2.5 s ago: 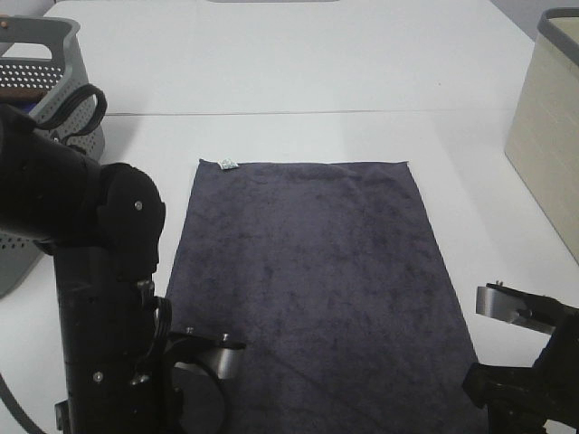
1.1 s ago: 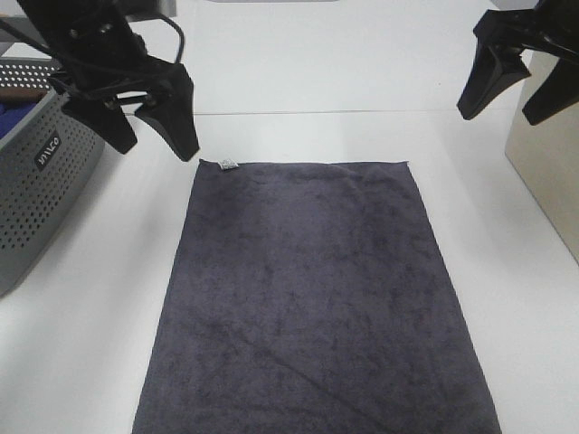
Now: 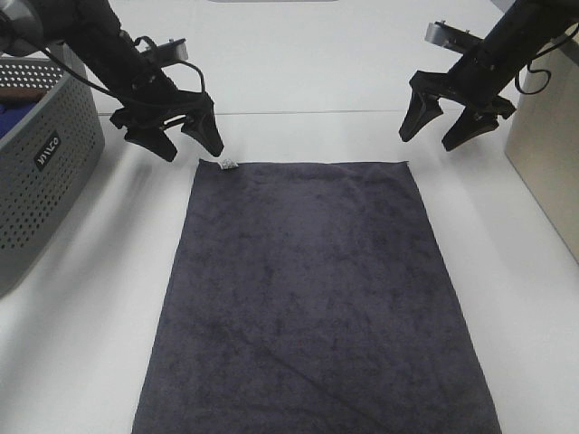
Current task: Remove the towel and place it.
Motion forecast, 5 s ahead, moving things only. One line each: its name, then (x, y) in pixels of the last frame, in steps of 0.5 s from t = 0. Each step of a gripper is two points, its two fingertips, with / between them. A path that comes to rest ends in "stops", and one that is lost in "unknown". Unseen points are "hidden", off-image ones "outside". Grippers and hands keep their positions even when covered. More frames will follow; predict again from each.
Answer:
dark grey towel: (312, 315) (312, 315) (312, 315) (312, 315) (312, 315) (312, 315) (313, 306) (314, 294) (314, 286) (312, 282) (311, 278)
left gripper: (170, 160)/(218, 155) (167, 170)/(213, 165) (166, 175)/(211, 170) (190, 179)/(232, 172) (216, 183)/(251, 176) (227, 187)/(237, 185) (228, 163)/(232, 161) (225, 133)/(230, 130) (225, 111)/(230, 107) (230, 102)/(235, 97) (234, 92)/(239, 88)
right gripper: (404, 140)/(448, 149) (398, 153)/(437, 165) (395, 159)/(432, 172) (378, 163)/(414, 173) (362, 168)/(395, 175) (373, 178)/(382, 180) (376, 153)/(380, 155) (376, 120)/(381, 123) (375, 96)/(380, 100) (371, 86)/(377, 91) (367, 77)/(374, 83)

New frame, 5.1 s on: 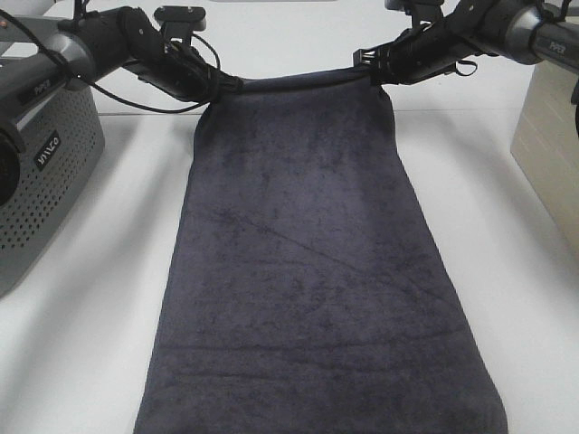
left gripper: (235, 89)/(241, 85) (237, 95)/(242, 90) (236, 102)/(243, 96) (215, 102)/(238, 94) (190, 84)/(229, 83) (173, 71)/(223, 76) outside outside outside outside outside
right gripper: (366, 74)/(373, 80) (363, 82)/(370, 91) (359, 89)/(368, 99) (361, 81)/(378, 93) (369, 73)/(403, 78) (375, 67)/(421, 68) outside outside outside outside outside

